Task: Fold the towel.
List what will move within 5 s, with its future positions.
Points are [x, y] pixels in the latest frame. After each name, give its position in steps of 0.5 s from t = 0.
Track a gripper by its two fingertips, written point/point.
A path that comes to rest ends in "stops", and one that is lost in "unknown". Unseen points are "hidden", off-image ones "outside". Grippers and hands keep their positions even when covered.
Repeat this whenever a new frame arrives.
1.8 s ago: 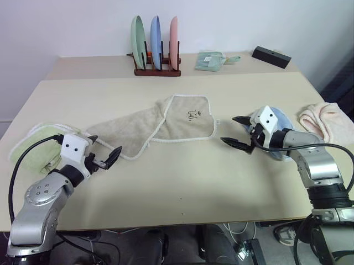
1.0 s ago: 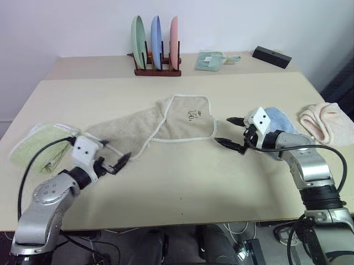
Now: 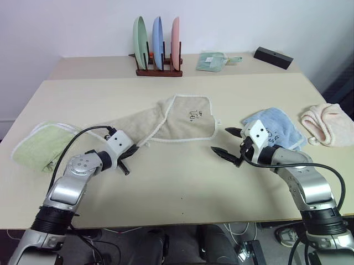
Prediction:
beige towel with white trim: [157, 124] [147, 146] [148, 148] [147, 149] [157, 141] [152, 96] [154, 97] [164, 135] [166, 150] [164, 146] [164, 145]
left gripper: [137, 145]/[139, 147] [122, 183]/[124, 186] [113, 182]/[116, 186] [112, 180]/[115, 184] [106, 159]/[108, 162] [81, 98]/[83, 101] [80, 106]/[83, 109] [92, 149]/[95, 151] [95, 155]/[98, 157] [97, 143]/[101, 146] [83, 127]/[98, 133]
right gripper: [225, 129]/[211, 147] [214, 116]/[202, 138] [212, 109]/[205, 131] [205, 106]/[202, 126] [206, 105]/[206, 113] [219, 65]/[220, 69] [230, 96]/[231, 99] [235, 135]/[235, 138] [233, 135]/[233, 139] [224, 126]/[224, 131] [236, 105]/[229, 121]

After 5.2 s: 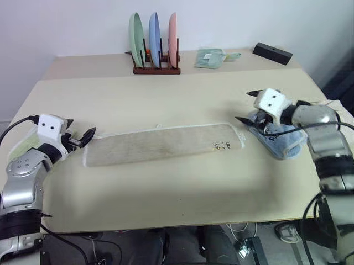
beige towel with white trim: [164, 145] [164, 145] [164, 145] [165, 143] [165, 143] [165, 143] [167, 143] [172, 144] stops
left gripper: [74, 119]/[96, 127] [155, 132]/[170, 150] [168, 141]/[181, 161] [166, 144]/[180, 163] [169, 144]/[183, 163] [170, 143]/[183, 162] [168, 142]/[182, 161] [165, 139]/[178, 158] [161, 139]/[175, 157] [154, 141]/[169, 158] [140, 145]/[157, 159]
right gripper: [246, 93]/[235, 117] [237, 160]/[223, 166] [220, 136]/[223, 142] [231, 137]/[233, 141] [228, 137]/[229, 141] [227, 135]/[230, 141] [227, 138]/[228, 142] [206, 138]/[205, 141] [190, 144]/[186, 149] [184, 144]/[178, 154] [185, 143]/[182, 148]

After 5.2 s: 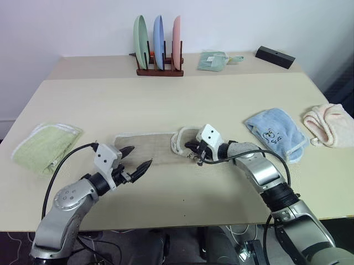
beige towel with white trim: [171, 146] [171, 146] [171, 146] [167, 145] [159, 145] [151, 144] [149, 144] [149, 145] [148, 146] [148, 146] [157, 137]
left gripper: [134, 147]/[153, 160] [127, 148]/[139, 157] [121, 147]/[124, 153] [130, 149]/[133, 155] [145, 147]/[151, 155] [160, 145]/[168, 155] [129, 126]/[137, 132] [133, 136]/[137, 138] [134, 140]/[137, 142] [134, 143]/[137, 145] [135, 145]/[139, 148]
right gripper: [185, 143]/[184, 145] [187, 132]/[183, 144] [187, 119]/[180, 142] [190, 121]/[183, 147] [193, 125]/[186, 150] [196, 128]/[190, 154] [189, 126]/[187, 135] [173, 139]/[172, 141] [174, 135]/[166, 147] [167, 140]/[162, 149] [168, 137]/[169, 139]

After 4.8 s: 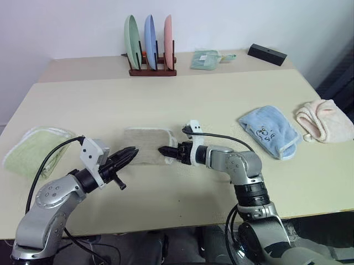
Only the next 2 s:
beige towel with white trim: [148, 146] [170, 122] [275, 118] [277, 123] [275, 123]
left gripper: [136, 147]/[139, 149] [135, 143]/[138, 145] [157, 134]/[159, 136] [157, 135]/[159, 137] [144, 126]/[147, 128]
right gripper: [158, 149]/[159, 151] [183, 120]/[184, 123] [283, 123]/[284, 126] [289, 123]/[283, 127] [316, 92]/[285, 98]

